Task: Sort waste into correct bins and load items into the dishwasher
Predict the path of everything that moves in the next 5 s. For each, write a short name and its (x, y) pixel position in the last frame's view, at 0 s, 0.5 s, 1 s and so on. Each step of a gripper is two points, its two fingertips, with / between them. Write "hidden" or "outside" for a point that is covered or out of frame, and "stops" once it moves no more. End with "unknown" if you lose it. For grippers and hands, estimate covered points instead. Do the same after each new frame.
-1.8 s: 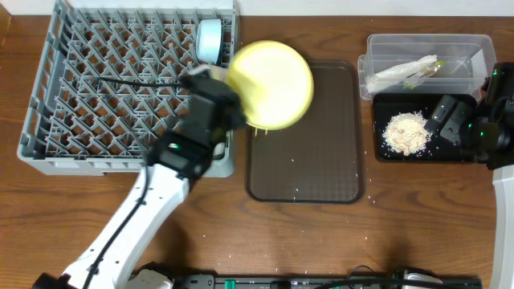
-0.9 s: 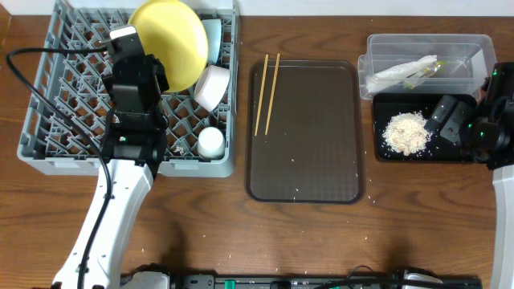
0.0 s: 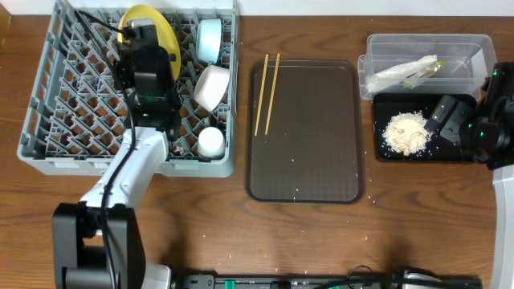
yellow plate: (149, 47) (157, 53) (168, 62) stops
robot's left gripper: (119, 46)/(120, 46) (130, 49)/(132, 49) (145, 57)/(159, 58) (131, 56)/(165, 55) (133, 103)/(170, 89) (206, 149)/(239, 135) (225, 160)/(259, 148) (234, 149)/(267, 138) (254, 105)/(291, 99) (263, 83)/(297, 86) (260, 74)/(288, 76)
robot's right gripper: (437, 116)/(482, 141) (437, 116)/(482, 141) (437, 116)/(482, 141) (437, 116)/(482, 141) (437, 116)/(482, 141) (437, 116)/(482, 141) (432, 116)/(476, 140) (422, 114)/(463, 137) stops

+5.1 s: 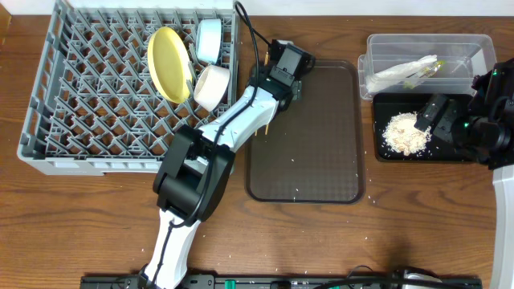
wooden chopstick: (272, 94) (272, 94) (275, 96) (272, 89) (235, 80) (183, 99) (176, 118) (179, 121) (182, 123) stops
robot's left gripper: (261, 76)/(289, 78) (265, 91)/(290, 91) (272, 95)/(281, 94) (272, 98)/(273, 98) (231, 81)/(233, 81) (163, 101)/(165, 101) (156, 110)/(181, 110) (176, 95)/(202, 97) (236, 90)/(260, 90) (253, 83)/(276, 84) (244, 80)/(267, 80)

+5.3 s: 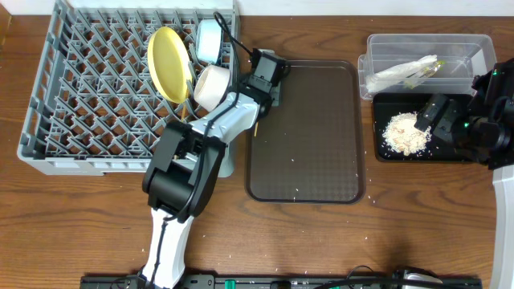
yellow plate: (170, 64) (170, 64) (170, 64) (170, 64) (170, 64) (172, 63) (173, 58) (171, 54) stops
wooden chopstick: (261, 95) (261, 95) (264, 97) (266, 106) (216, 109) (184, 113) (181, 119) stops
robot's left gripper: (247, 83)/(270, 84) (254, 82)/(274, 83) (261, 89)/(271, 90) (265, 99)/(266, 99) (229, 78)/(231, 78) (167, 88)/(169, 88) (168, 98)/(189, 101) (138, 95)/(173, 92) (110, 132)/(155, 126) stops

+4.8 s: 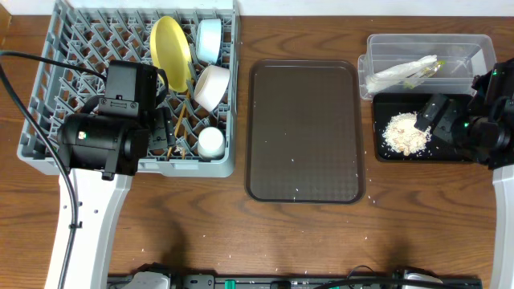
robot's left gripper: (110, 132)/(155, 126) (110, 133)/(155, 126) (110, 133)/(155, 126) (110, 132)/(155, 126) (110, 133)/(155, 126) (110, 132)/(155, 126) (100, 121)/(147, 108) (119, 157)/(157, 145) (132, 168)/(167, 158) stops
robot's right gripper: (420, 113)/(462, 137) (414, 119)/(466, 131) (378, 157)/(422, 155) (367, 167)/(407, 162) stops

